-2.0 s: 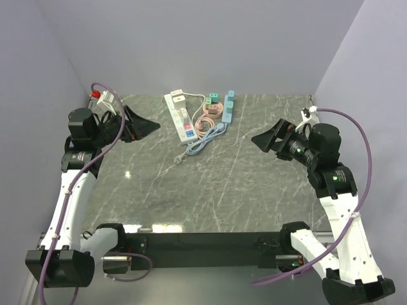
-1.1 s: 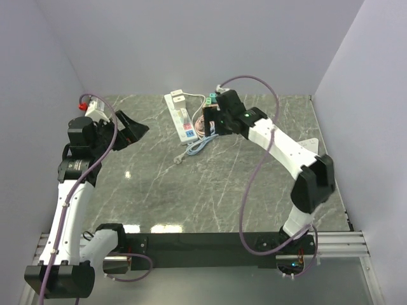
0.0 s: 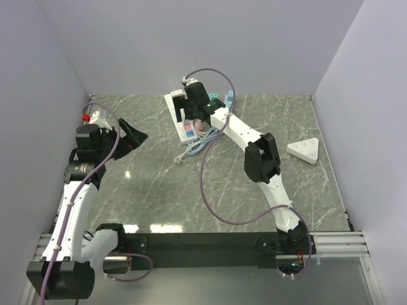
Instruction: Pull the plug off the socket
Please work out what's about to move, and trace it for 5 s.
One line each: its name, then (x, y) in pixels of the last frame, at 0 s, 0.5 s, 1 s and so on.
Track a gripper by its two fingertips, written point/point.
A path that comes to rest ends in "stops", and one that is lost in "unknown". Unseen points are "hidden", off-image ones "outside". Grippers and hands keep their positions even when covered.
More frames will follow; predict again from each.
white power strip: (181, 119) (181, 119) (181, 119) (181, 119) (181, 119) (181, 119) (180, 123) (179, 141) (180, 168) stops
white cube adapter plug: hidden (179, 102) (179, 102) hidden (179, 102) (179, 102) (179, 106) (177, 124) (176, 150) (169, 151) (172, 148)
pinkish white cube adapter plug: (177, 95) (177, 95) (177, 95) (177, 95) (177, 95) (177, 95) (176, 99) (174, 117) (172, 143) (164, 145) (168, 140)
robot's left gripper: (130, 145)/(146, 135) (131, 148)/(147, 137) (132, 150)/(147, 140) (131, 152)/(147, 141) (131, 153)/(147, 142) (132, 154)/(148, 143) (132, 155)/(148, 144) (133, 155)/(148, 144) (137, 164)/(151, 153) (147, 165)/(157, 158) (150, 175)/(161, 167)
robot's right gripper: (177, 117)/(195, 113) (184, 136)/(200, 132) (179, 141)/(195, 135) (177, 134)/(195, 129) (176, 135)/(193, 131) (178, 140)/(194, 135) (178, 141)/(194, 137) (179, 172)/(195, 165) (188, 205)/(203, 195) (182, 194)/(199, 184) (180, 193)/(198, 184)

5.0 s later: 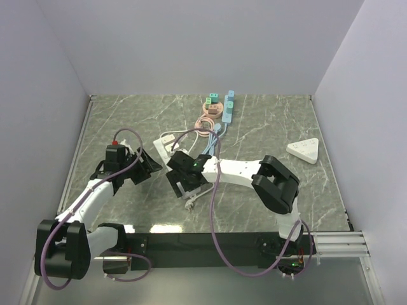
flat white plug: hidden hidden (184, 161) hidden hidden hidden hidden (265, 164) (192, 153) (185, 161) (184, 167)
robot's left gripper: (150, 175)/(161, 167) (161, 177)/(165, 174) (172, 165)/(172, 165) (176, 162)/(176, 162) (176, 162)/(176, 162) (176, 162)/(176, 162) (173, 163)/(173, 163) (167, 152)/(167, 152) (165, 159)/(175, 155) (177, 164)/(182, 164) (181, 169)/(183, 170)
robot's right gripper: (180, 193)/(198, 184) (175, 179)/(194, 170) (180, 169)/(199, 162) (176, 169)/(188, 163) (183, 168)/(185, 166) (219, 126)/(222, 126) (263, 142)/(266, 143) (266, 164)/(269, 166) (187, 160)/(189, 161) (186, 169)/(187, 169) (186, 175)/(186, 175)

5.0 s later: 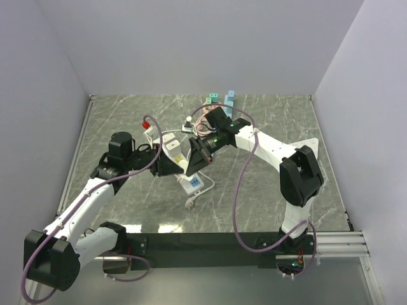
white power strip: (179, 165) (179, 165) (179, 165) (179, 165) (179, 165) (179, 165) (171, 169) (171, 169) (171, 169) (178, 170) (186, 168)
flat white plug: (184, 167) (179, 163) (116, 156) (103, 165) (99, 170) (99, 170) hidden hidden (99, 170) hidden hidden
pinkish white cube adapter plug: (167, 140) (167, 140) (167, 140) (167, 140) (167, 140) (167, 140) (171, 140) hidden hidden hidden (184, 137)
robot's left gripper: (182, 170)/(183, 170) (172, 162)/(174, 162) (110, 156)/(113, 153) (98, 164)/(101, 161) (91, 173)/(102, 157) (116, 163)/(127, 151) (153, 149)/(169, 141) (163, 149)/(181, 145) (166, 152)/(178, 150) (172, 153)/(184, 150) (177, 151)/(187, 147)
robot's right gripper: (186, 175)/(186, 175) (192, 171)/(199, 173) (193, 154)/(210, 153) (187, 155)/(204, 153) (187, 169)/(203, 167) (185, 174)/(199, 172) (176, 196)/(185, 196) (186, 172)/(199, 172) (190, 173)/(205, 173) (189, 174)/(204, 175) (184, 167)/(193, 169)

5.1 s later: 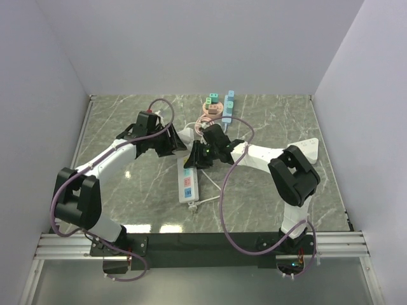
white power strip: (187, 167) (192, 169) (193, 169) (193, 170) (194, 170) (194, 170) (193, 171) (190, 172) (182, 173) (187, 169) (206, 173)
flat white plug: hidden hidden (98, 170) (98, 170) (97, 170) hidden hidden hidden hidden (97, 170) (88, 173)
white cube adapter plug: (181, 147) (178, 146) (126, 148) (112, 149) (110, 159) (110, 159) hidden hidden hidden hidden (100, 163)
pinkish white cube adapter plug: (184, 137) (185, 142) (182, 144) (182, 146) (181, 146) (180, 147) (179, 148) (176, 150) (164, 153) (147, 151) (114, 154)
robot's left gripper: (177, 152)/(186, 147) (171, 145)/(181, 141) (118, 153)/(126, 145) (106, 153)/(116, 139) (126, 149)/(139, 134) (164, 156)/(177, 144) (173, 155)/(185, 145) (173, 153)/(181, 147) (159, 156)/(167, 149) (142, 159)/(150, 151) (111, 161)/(119, 149)
robot's right gripper: (186, 167)/(190, 168) (189, 167)/(195, 169) (190, 168)/(195, 169) (190, 169)/(196, 170) (191, 169)/(196, 170) (190, 170)/(195, 171) (189, 170)/(194, 171) (187, 172)/(192, 173) (179, 173)/(184, 174) (186, 169)/(191, 171) (205, 173)/(211, 175)

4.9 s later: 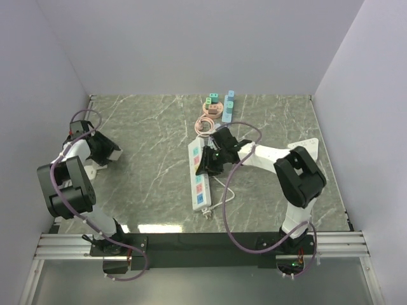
white power strip: (200, 174) (249, 169) (286, 160) (298, 157) stops
blue power strip: (228, 109) (235, 107) (237, 107) (237, 107) (237, 107) (237, 107) (237, 107) (238, 107) (237, 113) (219, 144) (201, 169)
blue cube plug: (231, 95) (229, 94) (229, 94) (229, 94) (229, 94) (229, 94) (229, 94) (233, 94) (239, 98) (221, 128) (202, 152)
mint green cube plug: (230, 106) (238, 102) (240, 101) (240, 101) (240, 101) (240, 101) (240, 101) (241, 102) (239, 109) (225, 137) hidden
white triangular socket: (305, 150) (305, 150) hidden hidden (329, 159) stops
robot's left gripper: (112, 160)/(120, 150) (108, 164)/(119, 149) (110, 161)/(121, 146) (115, 163)/(124, 147) (116, 162)/(125, 146) (118, 160)/(127, 143) (118, 155)/(127, 138) (119, 156)/(128, 139) (120, 159)/(130, 142) (123, 161)/(133, 144) (136, 162)/(148, 148)
robot's right gripper: (198, 174)/(204, 175) (247, 167)/(253, 170) (284, 157)/(290, 162) (296, 155)/(302, 159) (282, 134)/(300, 142) (263, 105)/(280, 113) (257, 116)/(273, 121) (255, 122)/(264, 124) (234, 136)/(234, 136) (221, 180)/(221, 180) (199, 207)/(213, 204)

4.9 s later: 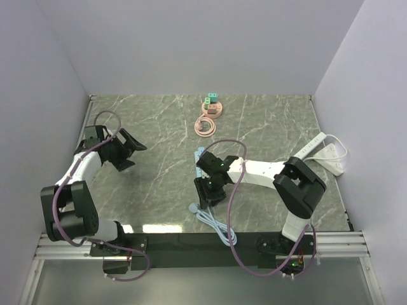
blue power strip: (201, 169) (202, 170) (202, 170) (202, 170) (203, 170) (211, 169) (211, 166) (205, 164) (211, 164) (214, 167) (215, 169)
blue cube plug: (202, 152) (202, 152) (202, 152) (202, 153) (203, 153) (207, 153) (205, 150) (199, 148) (175, 137) (141, 147) (124, 156)
robot's left gripper: (134, 163)/(146, 148) (160, 146)/(176, 135) (190, 145)/(209, 141) (191, 151)/(207, 150) (202, 154)/(207, 154) (207, 151)/(213, 150) (207, 149)/(211, 147) (201, 147)/(205, 145) (177, 135)/(182, 134) (133, 146)/(137, 143) (118, 161)/(129, 152)
robot's right gripper: (201, 207)/(212, 205) (207, 173)/(223, 173) (222, 174)/(236, 178) (224, 174)/(238, 179) (220, 171)/(233, 176) (210, 157)/(221, 161) (208, 156)/(216, 159) (206, 156)/(210, 158) (211, 157)/(215, 159) (211, 162)/(215, 163) (212, 164)/(216, 165)

